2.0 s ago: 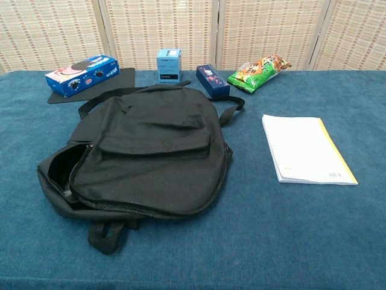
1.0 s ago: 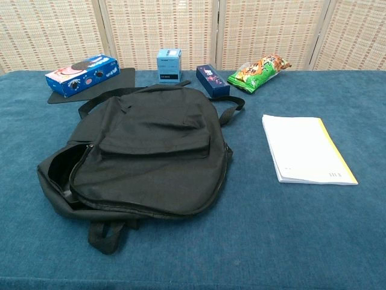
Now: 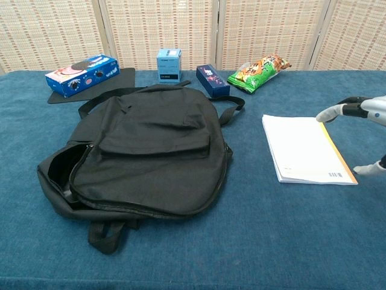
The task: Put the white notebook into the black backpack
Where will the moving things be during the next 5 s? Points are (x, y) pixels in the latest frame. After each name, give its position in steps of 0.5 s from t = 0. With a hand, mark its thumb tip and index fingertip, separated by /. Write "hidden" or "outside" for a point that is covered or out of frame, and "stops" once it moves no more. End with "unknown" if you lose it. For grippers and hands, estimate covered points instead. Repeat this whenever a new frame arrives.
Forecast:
white notebook: (305, 149) (305, 149) (305, 149) (304, 149) (303, 145) (303, 130) (303, 122) (304, 119) (310, 113) (321, 88) (335, 50)
right hand: (355, 170)/(317, 119) (322, 179)/(290, 133) (309, 184)/(278, 138) (303, 185)/(275, 142) (299, 178)/(277, 148) (297, 150)/(279, 140) (298, 134)/(282, 124) (300, 128)/(294, 118) (309, 115)/(307, 107) (318, 100)/(317, 92) outside

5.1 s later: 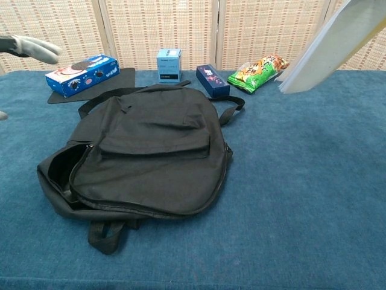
white notebook: (338, 42) (349, 36) (352, 39) (354, 40) (356, 42) (349, 36) (309, 23) (239, 47) (178, 90) (159, 125) (156, 150)
black backpack: (142, 155) (142, 155) (142, 155) (142, 155) (142, 155) (141, 154) (141, 140) (141, 139) (141, 138) stops
left hand: (6, 116)/(56, 61) (69, 175)/(127, 127) (83, 202)/(135, 161) (109, 190)/(147, 151) (123, 165)/(136, 144) (127, 132)/(131, 118) (122, 90)/(124, 77) (132, 79)/(135, 69) (134, 74)/(137, 65) (132, 73)/(135, 63) (128, 75)/(132, 65)
right hand: outside outside outside outside outside outside outside outside (210, 43)/(204, 27) (173, 94)/(167, 83) (173, 138)/(168, 131)

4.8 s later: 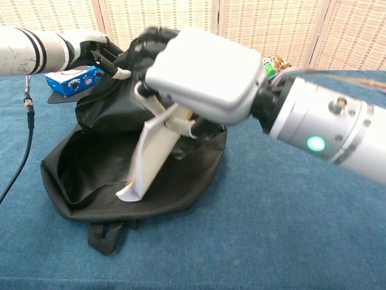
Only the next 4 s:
white notebook: (159, 146) (154, 154) (148, 153) (142, 151) (142, 145) (145, 147) (148, 149) hidden hidden
black backpack: (141, 135) (141, 135) (140, 135) (140, 134) (139, 131) (138, 131) (140, 139) (141, 148) (142, 153)
left hand: (130, 74)/(133, 64) (127, 76)/(130, 65) (127, 73)/(131, 63) (127, 71)/(130, 61) (122, 68)/(125, 59) (119, 70)/(123, 61) (111, 69)/(119, 57) (68, 75)/(81, 53) (38, 79)/(55, 50)
right hand: (168, 123)/(162, 115) (179, 155)/(174, 149) (171, 162)/(165, 155) (162, 166)/(156, 158) (167, 158)/(158, 150) (182, 159)/(142, 132) (238, 137)/(185, 90) (325, 113)/(277, 59) (384, 97)/(340, 39)

